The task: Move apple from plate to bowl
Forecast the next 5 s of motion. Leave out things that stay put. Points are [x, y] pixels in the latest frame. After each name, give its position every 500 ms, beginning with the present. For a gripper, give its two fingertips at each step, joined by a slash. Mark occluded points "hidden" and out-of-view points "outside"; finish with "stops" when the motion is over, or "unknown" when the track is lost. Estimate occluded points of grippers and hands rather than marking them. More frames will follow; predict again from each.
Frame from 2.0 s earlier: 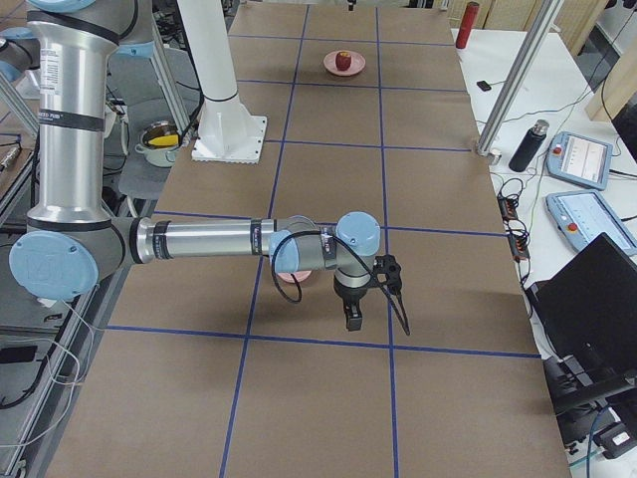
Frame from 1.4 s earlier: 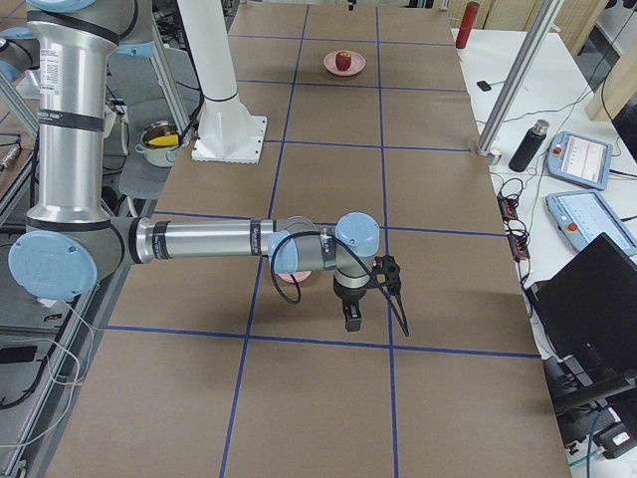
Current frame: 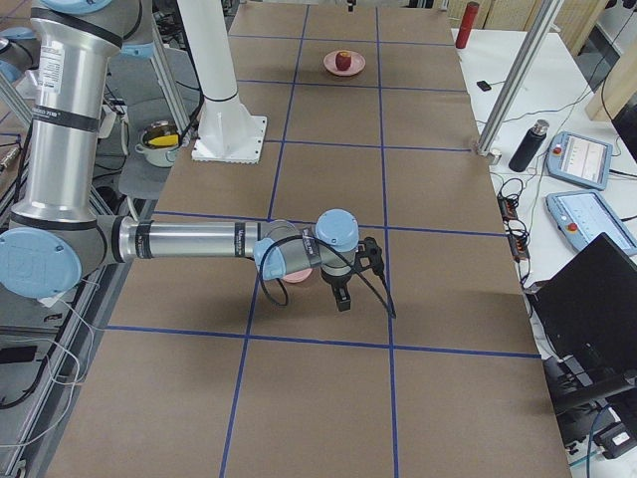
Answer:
pink bowl: [295, 269] [295, 269] [295, 269] [295, 269] [295, 269] [311, 244] [337, 200] [353, 168] [356, 150] [359, 136] [359, 136]
robot's left gripper: [354, 3]/[350, 9] [354, 3]/[350, 9] [354, 3]/[351, 9] [354, 3]/[351, 9] [354, 3]/[351, 9] [359, 2]/[353, 8] [365, 5]/[359, 11] [363, 25]/[359, 31] [354, 43]/[350, 51] [348, 47]/[343, 55] [344, 48]/[340, 56]
robot's right gripper: [333, 272]/[342, 302] [322, 262]/[327, 290] [307, 262]/[310, 288] [299, 267]/[302, 291] [299, 278]/[300, 283] [308, 264]/[308, 265] [338, 217]/[338, 218] [348, 168]/[348, 169] [349, 149]/[349, 150] [354, 146]/[354, 147] [353, 145]/[353, 146]

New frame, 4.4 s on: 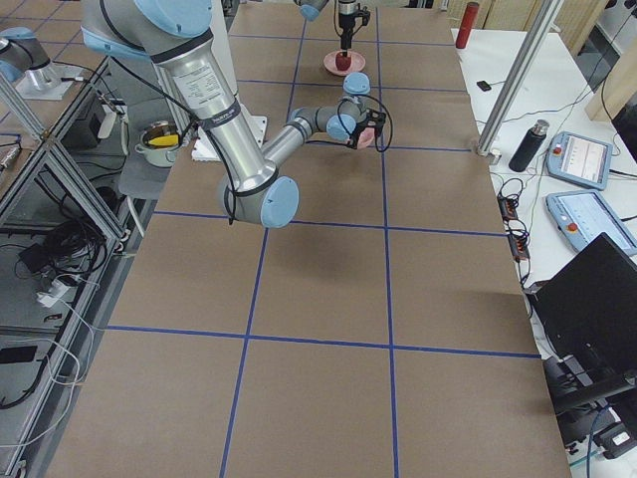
red apple: [343, 61] [343, 61] [343, 61] [343, 61] [343, 61] [343, 61] [343, 60] [346, 72] [353, 100] [360, 124] [361, 130]
robot's left gripper: [348, 47]/[344, 55] [344, 48]/[340, 56] [346, 47]/[341, 56] [342, 52]/[339, 61] [343, 53]/[339, 63] [345, 57]/[342, 67] [345, 57]/[342, 65] [353, 64]/[350, 71] [355, 97]/[355, 106] [360, 122]/[361, 134] [361, 126]/[361, 139]
robot's right gripper: [354, 146]/[353, 147] [353, 145]/[353, 146] [353, 145]/[352, 146] [355, 136]/[352, 146] [352, 128]/[345, 147] [347, 148]/[341, 169] [338, 183]/[335, 205] [331, 219]/[333, 243] [326, 246]/[330, 271] [323, 257]/[327, 284] [323, 262]/[327, 289]

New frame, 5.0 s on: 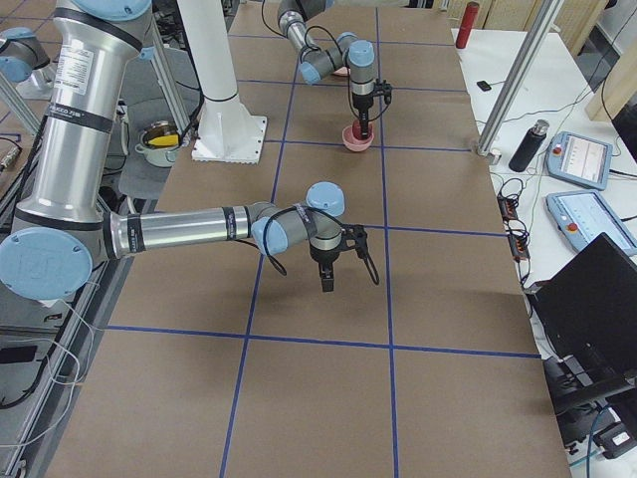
robot's left gripper: [361, 126]/[361, 139] [360, 127]/[360, 140] [360, 125]/[359, 139] [352, 100]/[350, 113] [359, 48]/[352, 61] [370, 11]/[363, 20] outside/[356, 8] outside/[355, 5] outside/[361, 8] stops
robot's right gripper: [323, 262]/[327, 289] [325, 259]/[328, 287] [326, 259]/[329, 286] [326, 258]/[329, 285] [331, 257]/[333, 285] [340, 256]/[343, 285] [349, 247]/[353, 276] [364, 251]/[370, 279] [379, 265]/[385, 295] [379, 271]/[384, 302] [380, 270]/[385, 300]

